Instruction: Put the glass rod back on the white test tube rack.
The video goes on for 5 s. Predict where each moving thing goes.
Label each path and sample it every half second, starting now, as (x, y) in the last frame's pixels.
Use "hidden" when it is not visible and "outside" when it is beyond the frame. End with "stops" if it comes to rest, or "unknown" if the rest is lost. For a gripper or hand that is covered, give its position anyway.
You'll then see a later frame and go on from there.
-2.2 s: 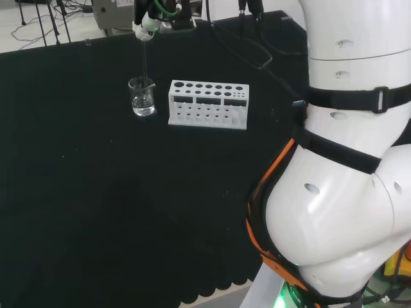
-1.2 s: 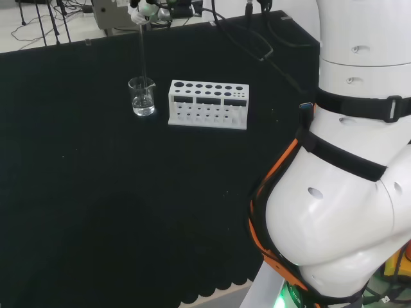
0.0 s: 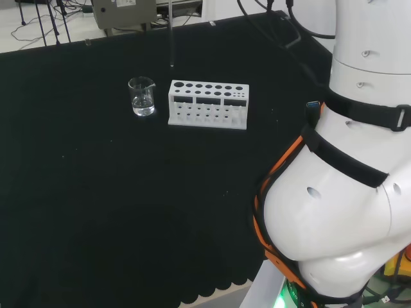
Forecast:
glass rod: (171, 28) (190, 26) (212, 26) (226, 27) (227, 28) (231, 33) (236, 38) (238, 34) (238, 38) (234, 40) (232, 42)

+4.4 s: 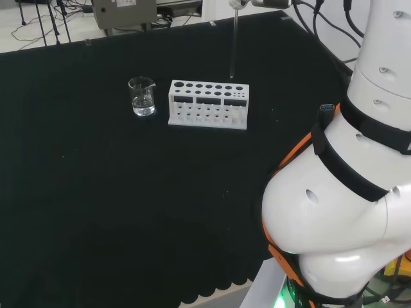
glass rod: (234, 40) (233, 42) (231, 45) (231, 51) (231, 53) (232, 58) (232, 65) (231, 70) (230, 73) (230, 76) (230, 78)
robot's hand: outside outside outside (225, 7) (225, 11) (224, 15) (229, 24) (227, 29) (224, 33) (224, 36) (224, 38)

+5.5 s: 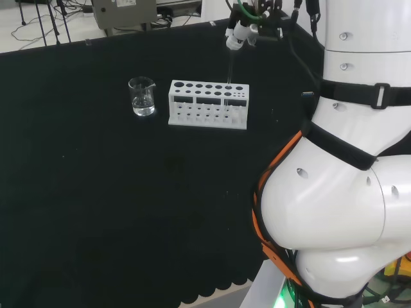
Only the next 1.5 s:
robot's hand: (225, 41) (223, 36) (226, 33) (230, 28)

